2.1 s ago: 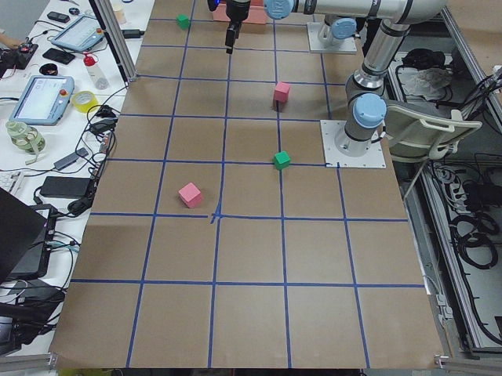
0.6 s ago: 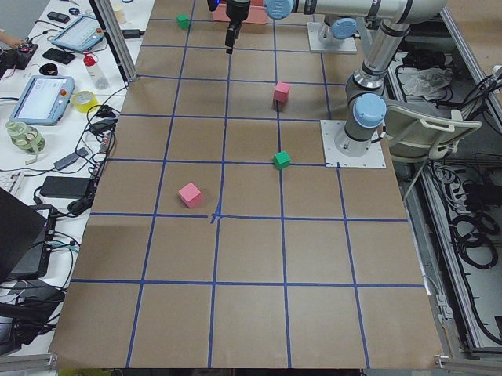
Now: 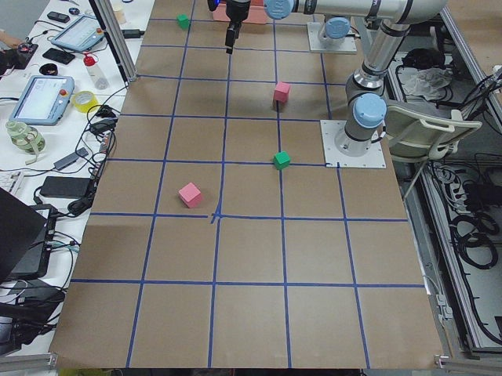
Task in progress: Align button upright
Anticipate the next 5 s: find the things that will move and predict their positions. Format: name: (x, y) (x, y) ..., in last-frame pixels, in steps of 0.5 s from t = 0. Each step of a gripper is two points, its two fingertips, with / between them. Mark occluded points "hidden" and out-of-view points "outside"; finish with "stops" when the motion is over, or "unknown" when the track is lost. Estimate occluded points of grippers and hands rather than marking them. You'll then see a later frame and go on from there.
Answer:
robot's right gripper: outside outside outside (236, 3)/outside (239, 6)/outside (239, 10)/(246, 2) (241, 10)/(245, 4) (237, 1)/outside outside (219, 8)/(221, 2) (212, 39)/(215, 32)

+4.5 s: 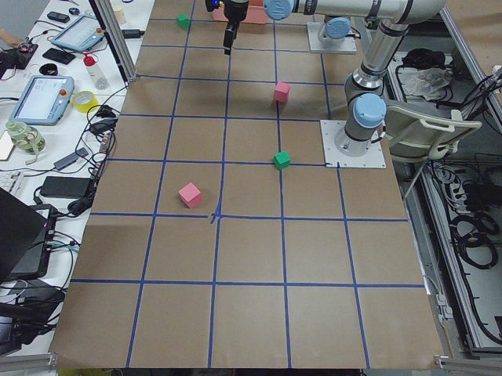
yellow push button: hidden hidden (208, 67) (209, 70) (210, 76) (211, 79) stops
robot's left gripper: (228, 55)/(233, 40) (231, 56)/(235, 41) (233, 55)/(236, 39) (232, 54)/(235, 38) (231, 53)/(233, 37) (232, 57)/(235, 41) (232, 58)/(235, 43) (234, 60)/(235, 45) (236, 65)/(234, 50) (237, 74)/(234, 60) (228, 78)/(226, 64)
robot's right gripper: (218, 10)/(220, 4) (212, 41)/(215, 35) (210, 64)/(214, 58) (211, 76)/(216, 70) (210, 82)/(216, 76) (215, 84)/(220, 78) (213, 79)/(223, 70) (216, 67)/(224, 56) (223, 39)/(231, 28) (227, 26)/(234, 15) (229, 20)/(231, 10)

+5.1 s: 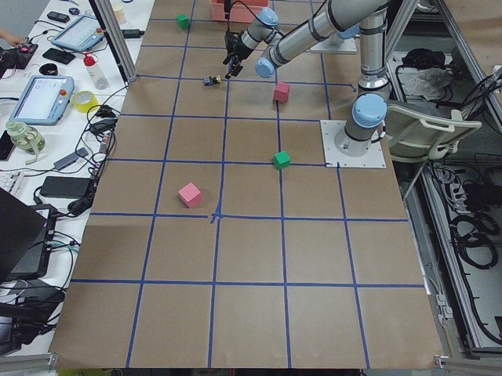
yellow push button: (213, 81) (213, 81) (213, 81) (213, 81) (213, 81) (212, 80) (212, 79) (213, 77) (214, 73) (217, 71) (221, 72)
robot's left gripper: (227, 78)/(224, 65) (220, 77)/(219, 65) (220, 81)/(219, 69) (219, 82)/(219, 71) (219, 84)/(218, 74) (219, 85)/(218, 76) (218, 84)/(217, 79) (213, 79)/(212, 73) (215, 75)/(215, 69) (223, 70)/(221, 64) (228, 69)/(224, 63)
robot's right gripper: (229, 20)/(231, 9) (233, 16)/(233, 6) (236, 11)/(235, 0) (236, 7)/outside (236, 6)/outside (236, 6)/outside (235, 5)/outside (236, 3)/outside outside outside outside

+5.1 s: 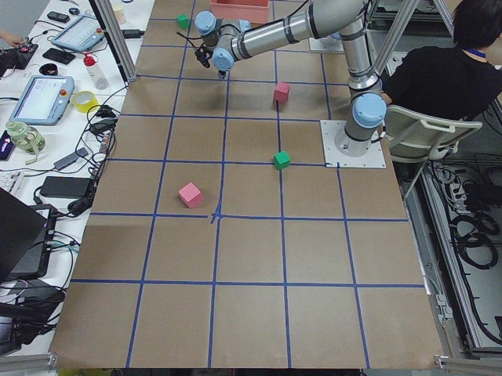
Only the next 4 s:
robot's left gripper: (228, 70)/(224, 64) (229, 76)/(224, 70) (230, 74)/(224, 68) (230, 73)/(218, 61) (224, 69)/(214, 55) (230, 64)/(227, 48) (232, 56)/(234, 41) (227, 56)/(231, 41) (227, 56)/(231, 43)

